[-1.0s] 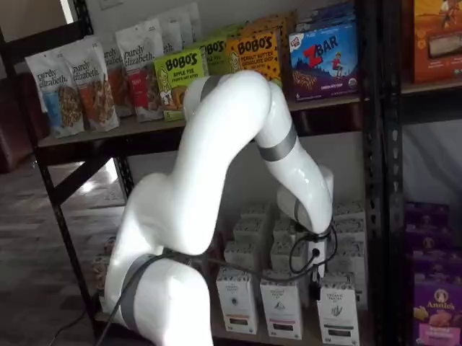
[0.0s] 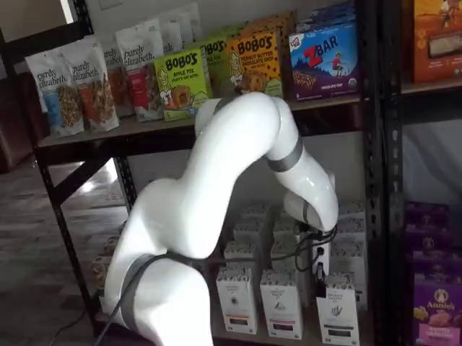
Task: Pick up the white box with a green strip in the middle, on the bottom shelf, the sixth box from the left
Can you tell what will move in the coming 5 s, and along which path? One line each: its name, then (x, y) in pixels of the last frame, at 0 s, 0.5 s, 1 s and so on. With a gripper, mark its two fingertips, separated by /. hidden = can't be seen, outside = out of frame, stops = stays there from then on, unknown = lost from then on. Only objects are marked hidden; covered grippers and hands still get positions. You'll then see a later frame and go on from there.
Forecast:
white box with green strip: (338, 309) (338, 309) (338, 309) (338, 309) (338, 309) (338, 310) (334, 314) (328, 319) (313, 325) (298, 332) (289, 327)
gripper: (321, 294)/(322, 270) (324, 297)/(325, 274) (327, 300)/(328, 278) (327, 301)/(328, 281) (327, 300)/(328, 283) (327, 298)/(327, 285) (324, 300)/(325, 286) (317, 306)/(318, 291) (301, 310)/(303, 294) (287, 316)/(289, 301) (277, 312)/(280, 296)

